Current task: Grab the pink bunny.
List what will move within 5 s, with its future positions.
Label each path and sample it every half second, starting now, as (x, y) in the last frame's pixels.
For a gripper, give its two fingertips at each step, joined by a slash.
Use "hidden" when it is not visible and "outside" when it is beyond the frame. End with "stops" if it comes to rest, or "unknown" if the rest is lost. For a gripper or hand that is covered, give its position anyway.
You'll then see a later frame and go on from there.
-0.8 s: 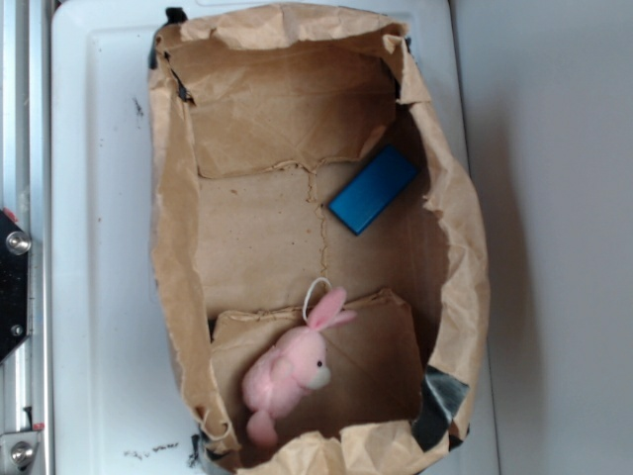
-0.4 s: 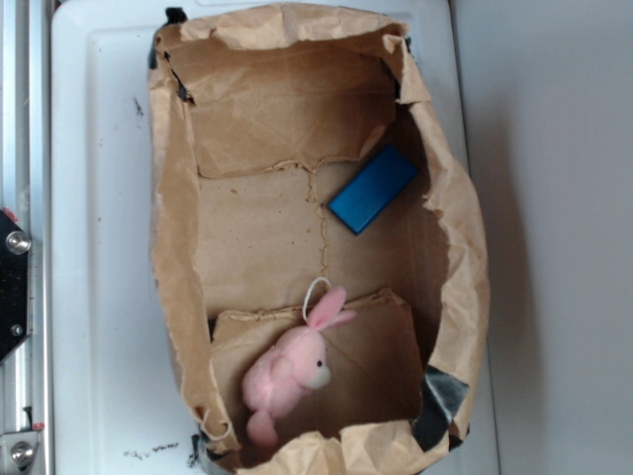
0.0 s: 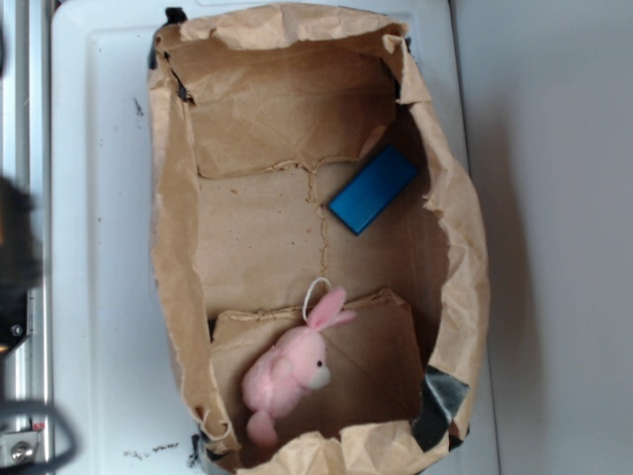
robot's right gripper: outside (166, 169)/(187, 315) (259, 186)/(322, 299) (258, 197)/(345, 285) (260, 197)/(347, 285) (297, 239)/(371, 320) (333, 259)/(404, 335) (319, 274)/(386, 355) (306, 265)/(372, 346) stops

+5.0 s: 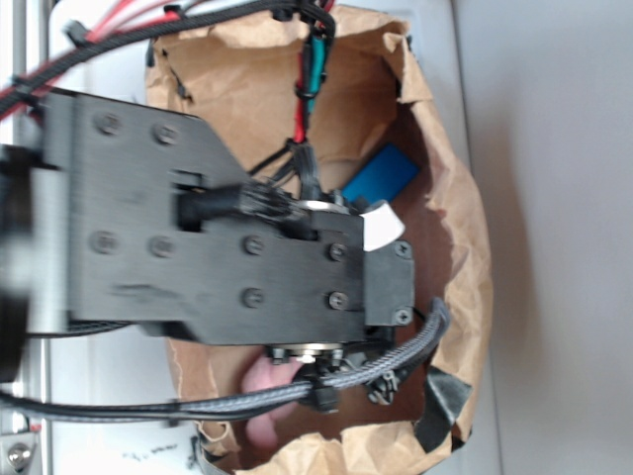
pink plush bunny: (291, 366) (291, 366) (291, 366) (291, 368) (280, 373) (277, 376) (277, 376) (254, 355) (244, 300) (271, 231) (287, 193)
robot's right gripper: (306, 264)/(374, 345) (340, 274)/(395, 352) (337, 317)/(384, 400) (328, 362)/(375, 449) (296, 379)/(337, 468) (290, 374)/(329, 457) (294, 380)/(327, 444) (276, 339)/(308, 398) (248, 261)/(283, 319) (316, 157)/(352, 214) (338, 144)/(356, 211)

